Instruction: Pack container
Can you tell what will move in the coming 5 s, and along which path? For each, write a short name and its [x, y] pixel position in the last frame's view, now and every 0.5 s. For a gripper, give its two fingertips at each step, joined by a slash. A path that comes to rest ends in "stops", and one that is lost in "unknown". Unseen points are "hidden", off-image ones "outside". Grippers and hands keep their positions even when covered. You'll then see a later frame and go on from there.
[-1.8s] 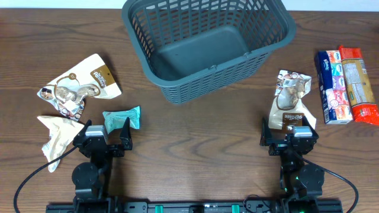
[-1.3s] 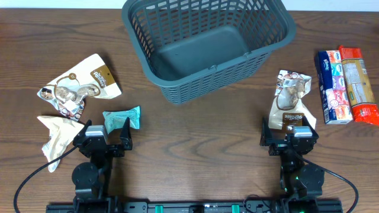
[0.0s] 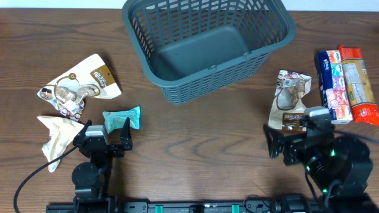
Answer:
robot's left gripper: [93, 120]/[125, 120] [93, 120]/[125, 120] [93, 120]/[125, 120] [110, 118]/[140, 125] [121, 125]/[150, 141] [144, 135]/[164, 158] [145, 110]/[163, 129] [186, 128]/[201, 140] [185, 126]/[205, 138] [196, 130]/[215, 145] [203, 131]/[203, 131]
robot's right gripper: [267, 127]/[301, 120] [271, 112]/[306, 107] [277, 73]/[316, 68] [265, 71]/[300, 61] [269, 63]/[306, 48] [268, 57]/[304, 43] [267, 20]/[298, 16] [255, 38]/[282, 38] [253, 20]/[279, 14] [241, 15]/[259, 10] [245, 18]/[245, 18]

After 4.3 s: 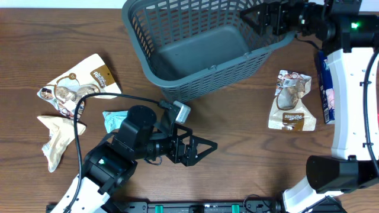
grey plastic basket: [208, 45] [208, 45] [208, 45] [208, 45] [210, 44] [212, 44] [214, 44] [215, 44] [216, 43] stops
robot's left gripper: [195, 132]/[214, 146] [200, 132]/[210, 138] [202, 124]/[203, 124] [200, 119]/[201, 120] [194, 113]/[194, 114] [187, 108]/[188, 108] [179, 101]/[179, 101] [175, 95]/[176, 95] [173, 87]/[174, 87] [170, 82]/[171, 82] [163, 77]/[163, 77]
robot's right gripper: [243, 14]/[266, 7] [241, 19]/[246, 18] [248, 18]/[248, 18] [251, 31]/[251, 31] [260, 43]/[260, 43] [261, 43]/[261, 43] [261, 45]/[261, 45] [260, 49]/[260, 49] [260, 50]/[260, 50] [260, 50]/[260, 50] [259, 53]/[259, 53]

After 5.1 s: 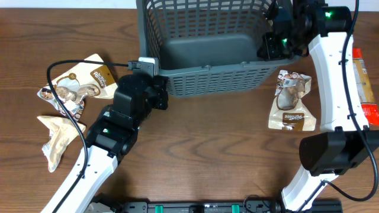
robot's left gripper: [163, 76]/[163, 76] [162, 75]/[163, 76] [160, 75]/[161, 75] [148, 71]/[169, 76] [143, 71]/[174, 78] [145, 83]/[177, 93] [92, 101]/[132, 105] [83, 108]/[124, 109] [82, 115]/[123, 117] stops
robot's right gripper: [259, 54]/[259, 54] [255, 56]/[255, 56] [255, 58]/[255, 58] [251, 57]/[258, 56] [241, 49]/[269, 44] [259, 25]/[293, 17] [354, 25]/outside [323, 56]/[358, 62] [322, 67]/[355, 61] [331, 84]/[363, 81] [325, 86]/[356, 86]

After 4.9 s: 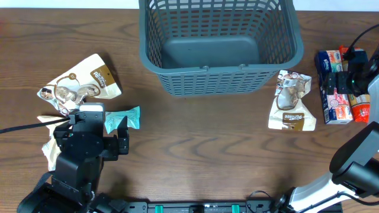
multicolour tissue pack: [334, 87] [334, 87] [334, 87] [335, 85] [339, 79] [365, 21] [285, 8] [241, 21] [234, 32] [220, 46] [212, 54]
robot's right gripper: [325, 85]/[356, 85] [322, 93]/[352, 94] [316, 101]/[344, 102] [326, 105]/[329, 106] [329, 94]/[333, 95] [355, 19]/[360, 20] [258, 4]/[263, 2] [231, 34]/[236, 32] [233, 45]/[237, 43] [223, 54]/[245, 44] [233, 25]/[264, 11]

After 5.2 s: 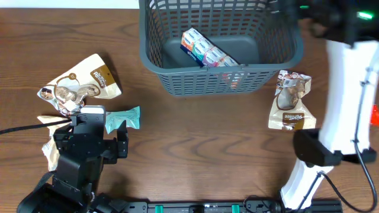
cream and brown snack pouch: [292, 101] [292, 101] [292, 101] [292, 101] [292, 101] [292, 101] [291, 100] [291, 97] [309, 78] [349, 30] [280, 7]
robot's right gripper: outside [334, 26]/[377, 27] [314, 59]/[346, 62] [305, 80]/[332, 85] [286, 101]/[311, 104] [285, 103]/[310, 106] [283, 109]/[305, 112] [291, 105]/[292, 106] [313, 83]/[315, 83] [364, 21]/[366, 22] outside

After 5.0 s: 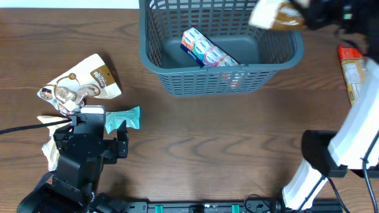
cream and brown snack pouch: [280, 7] [259, 26] [237, 45] [237, 52] stops
robot's right gripper: outside [237, 28]/[239, 27] [233, 52]/[245, 44] [226, 44]/[252, 30] outside outside [359, 60]/outside [366, 91]/outside [360, 80]/outside [344, 76]/[374, 76] [348, 88]/[377, 90]

